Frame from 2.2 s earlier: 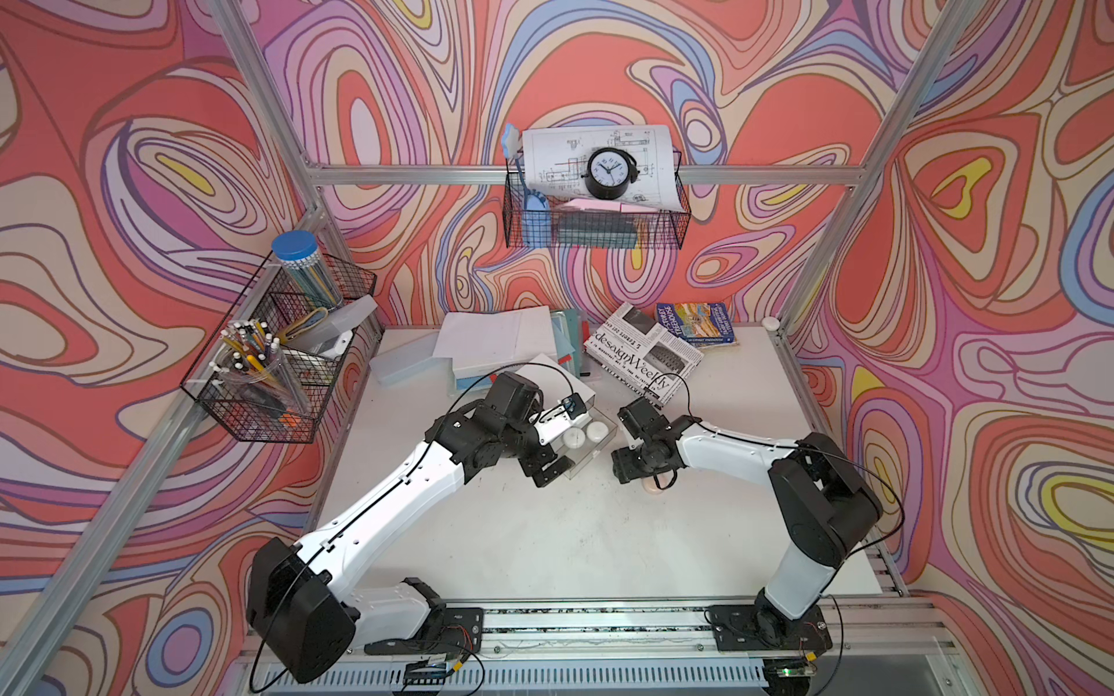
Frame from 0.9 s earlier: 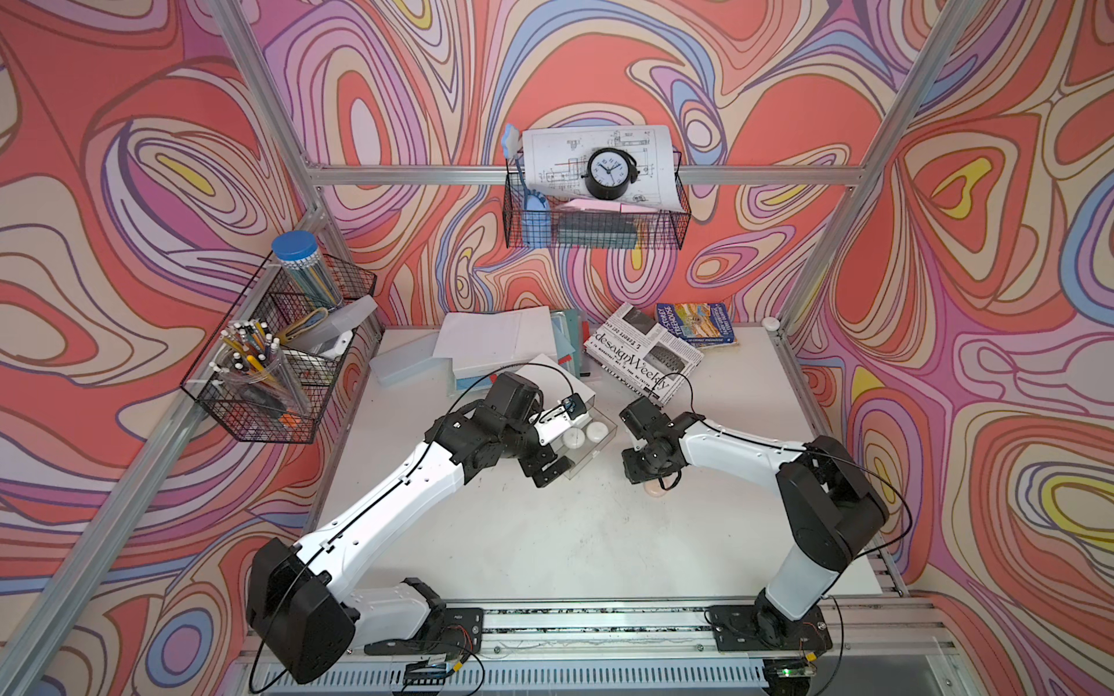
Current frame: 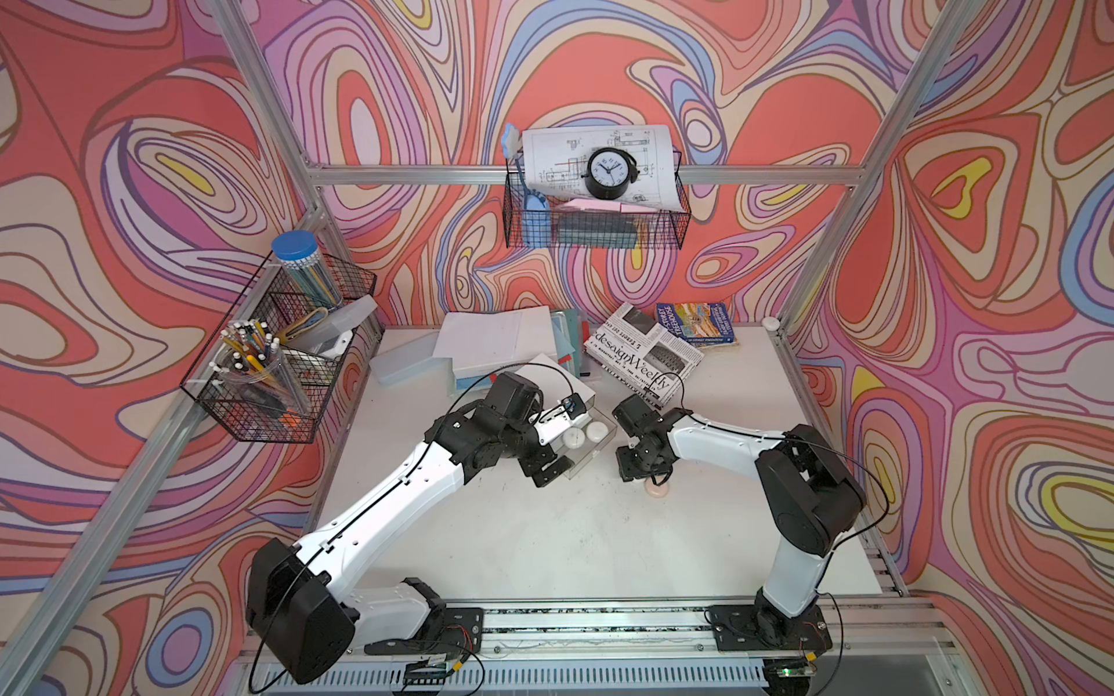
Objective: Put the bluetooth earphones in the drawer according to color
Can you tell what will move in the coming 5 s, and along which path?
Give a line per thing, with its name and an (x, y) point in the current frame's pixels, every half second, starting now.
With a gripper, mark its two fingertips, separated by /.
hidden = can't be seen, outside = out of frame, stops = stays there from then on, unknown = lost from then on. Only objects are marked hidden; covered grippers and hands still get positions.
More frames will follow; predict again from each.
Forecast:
right gripper: (623, 478)/(648, 473) (625, 474)/(640, 468) (616, 437)/(621, 426) (587, 432)/(590, 419) (578, 437)/(582, 425) (570, 442)/(574, 430) (566, 444)/(569, 431) (578, 447)/(582, 430) (601, 457)/(605, 444) (609, 466)/(612, 457) (611, 456)/(613, 449)

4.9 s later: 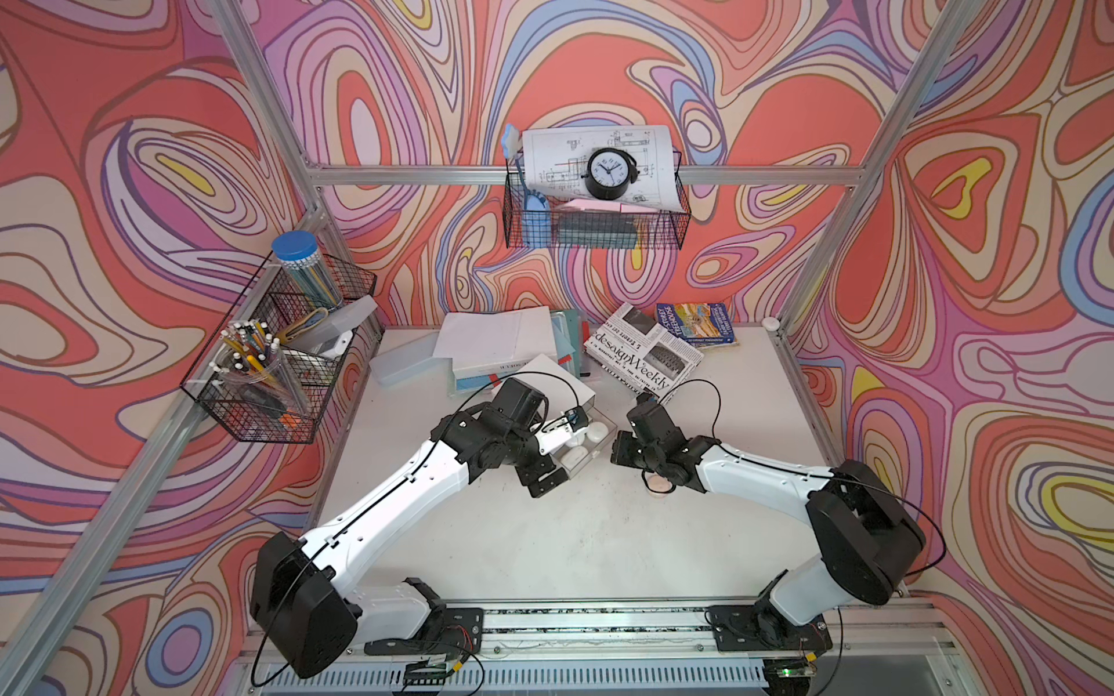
clear plastic drawer: (580, 445) (574, 440) (567, 432) stops
right gripper: (613, 459)/(614, 452) (605, 446)/(607, 439) (597, 434)/(599, 428) (590, 425)/(591, 419) (589, 427)/(591, 422) (591, 443)/(594, 439) (579, 446)/(583, 442) (573, 447)/(577, 444) stops

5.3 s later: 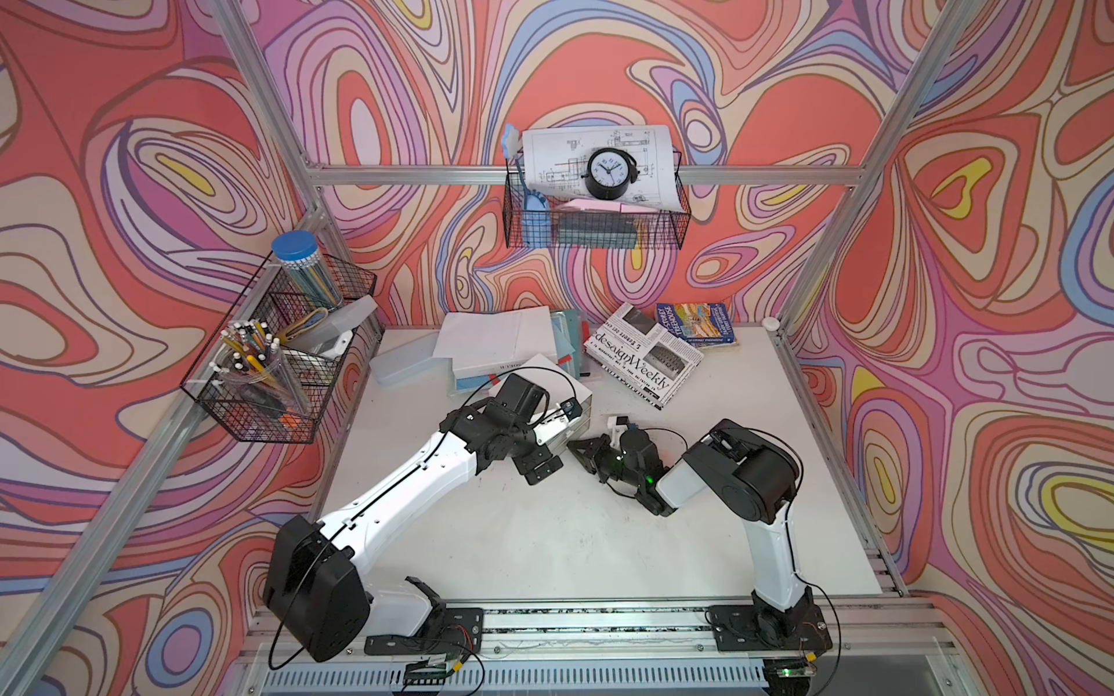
clear plastic drawer: (560, 433) (566, 439) (571, 444) (578, 449) stops
left gripper: (557, 456)/(562, 463) (558, 456)/(563, 463) (558, 456)/(564, 463) (559, 456)/(564, 463) (559, 456)/(564, 463) (559, 456)/(564, 463) (559, 456)/(564, 463) (559, 454)/(564, 461) (568, 463)/(573, 470) (577, 471)/(582, 478) (580, 477)/(585, 484)
right gripper: (566, 445)/(569, 442) (574, 452)/(577, 449) (582, 459)/(585, 455) (590, 465)/(594, 461) (592, 466)/(595, 461) (594, 466)/(597, 461) (595, 466)/(598, 460) (600, 442)/(609, 434) (627, 427)/(639, 418) (649, 439)/(671, 438) (649, 451)/(674, 454)

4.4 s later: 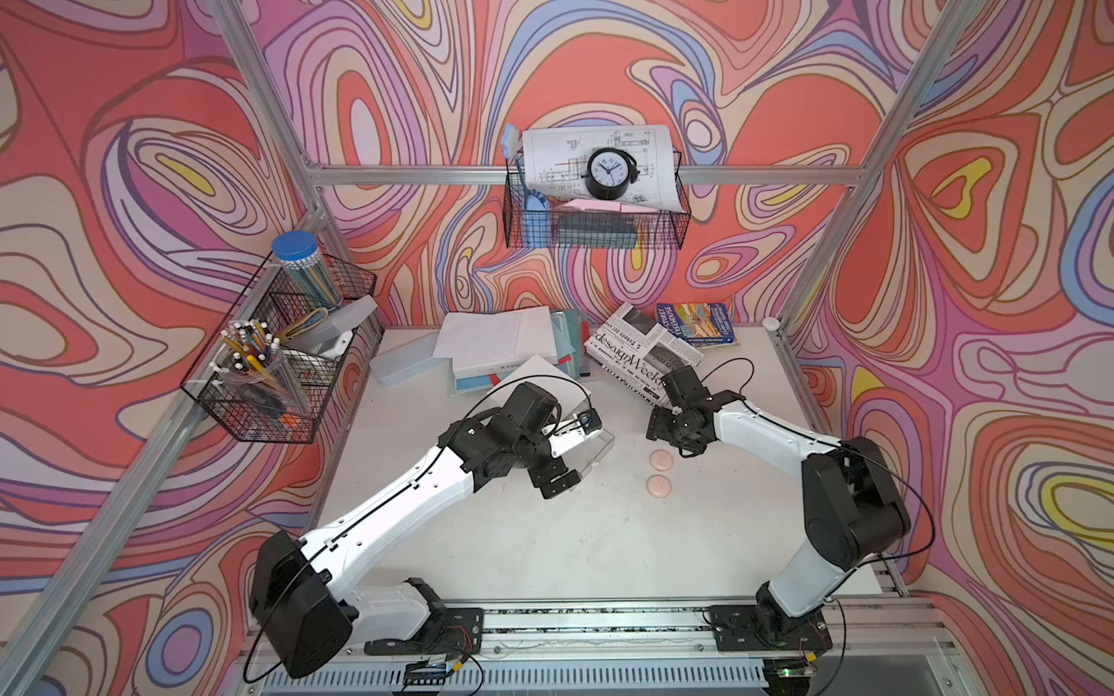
left gripper: (576, 470)/(581, 477) (579, 476)/(584, 483) (581, 480)/(587, 487) (581, 480)/(587, 487) (581, 480)/(586, 487) (580, 480)/(585, 487) (580, 480)/(585, 487) (580, 480)/(585, 487) (568, 467)/(573, 474) (558, 454)/(564, 461) (557, 452)/(562, 459)
right gripper: (649, 437)/(670, 435) (649, 448)/(673, 450) (649, 458)/(675, 463) (650, 460)/(676, 465) (652, 463)/(677, 466) (653, 465)/(676, 466) (655, 465)/(674, 465) (657, 459)/(672, 459) (631, 440)/(642, 433) (595, 437)/(602, 426) (580, 441)/(586, 429)

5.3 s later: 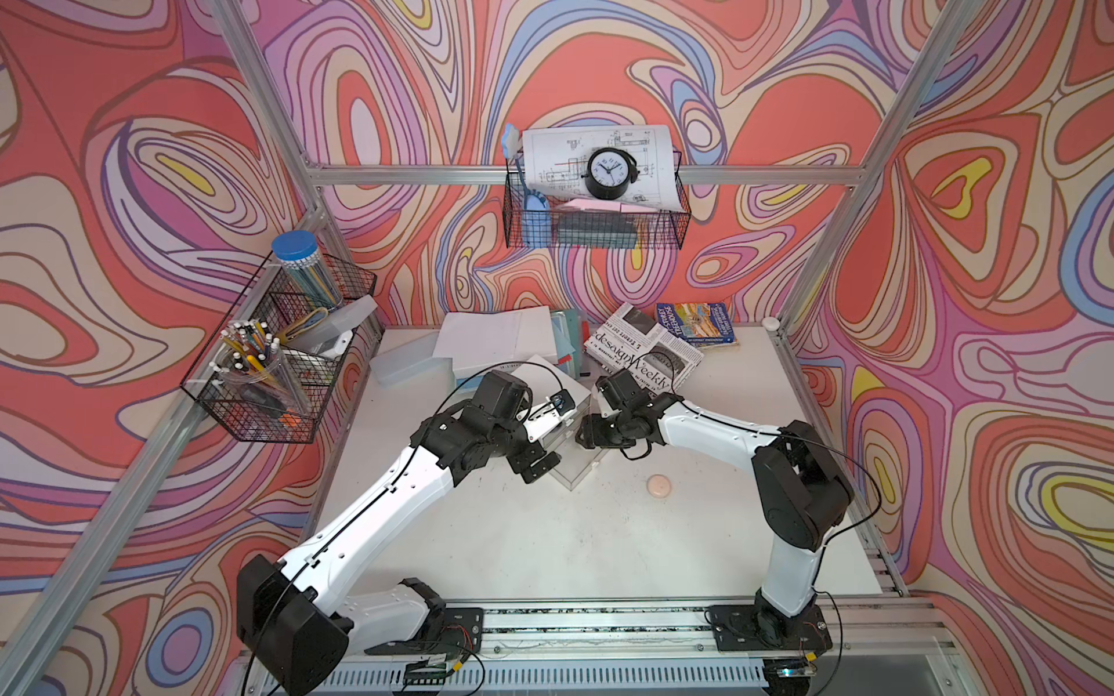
left gripper: (557, 452)/(562, 459) (557, 452)/(562, 459) (566, 466)/(571, 473) (581, 487)/(586, 494) (585, 492)/(590, 499) (585, 492)/(590, 499) (583, 491)/(589, 498) (576, 480)/(581, 487) (560, 460)/(565, 467) (559, 453)/(564, 460) (559, 449)/(564, 456)
right gripper: (578, 440)/(583, 428) (578, 442)/(583, 423) (605, 449)/(616, 435) (638, 476)/(663, 473) (641, 494)/(672, 494) (643, 492)/(671, 492) (647, 489)/(667, 489) (618, 466)/(631, 460) (577, 450)/(585, 441) (563, 448)/(569, 438) (566, 452)/(572, 442)

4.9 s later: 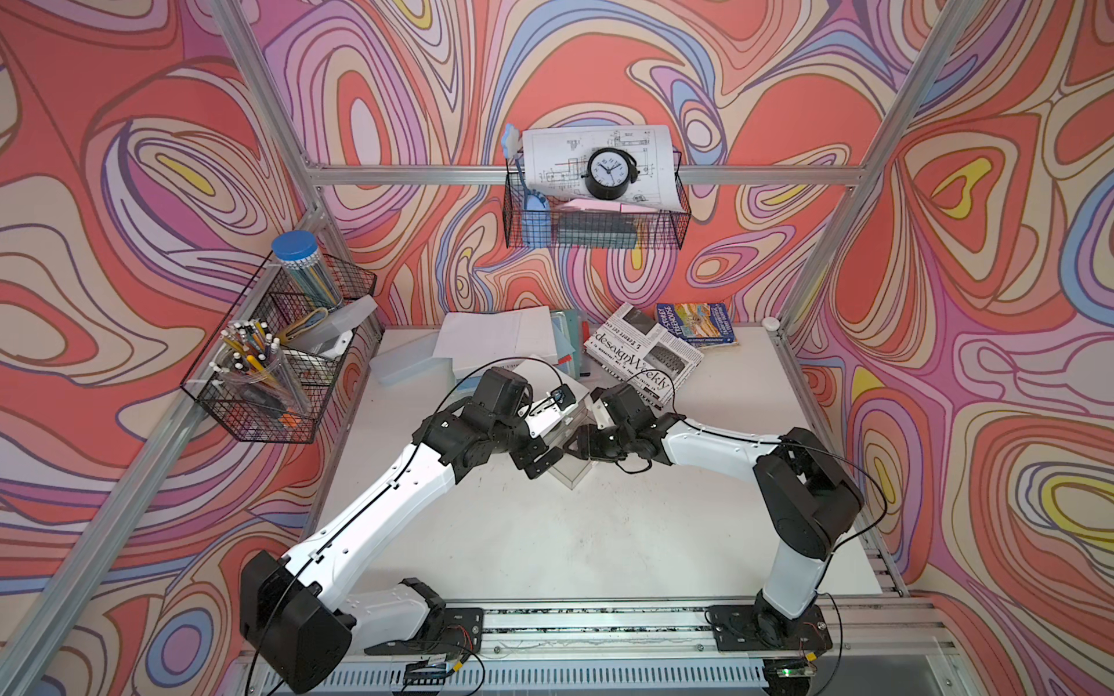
clear plastic drawer: (580, 451) (580, 451) (580, 451) (580, 451) (580, 451) (580, 451) (580, 451) (575, 446) (568, 441) (562, 435) (560, 433)
left gripper: (559, 447)/(564, 454) (559, 454)/(564, 461) (559, 452)/(564, 459) (559, 452)/(564, 459) (559, 453)/(565, 460) (565, 461)/(570, 468) stops
right gripper: (566, 452)/(571, 442) (567, 452)/(574, 442) (565, 454)/(572, 444) (564, 454)/(571, 443) (566, 457)/(571, 440) (582, 467)/(586, 455) (598, 476)/(602, 469) (594, 470)/(598, 465) (584, 458)/(587, 453) (576, 452)/(580, 447) (571, 448)/(574, 443)

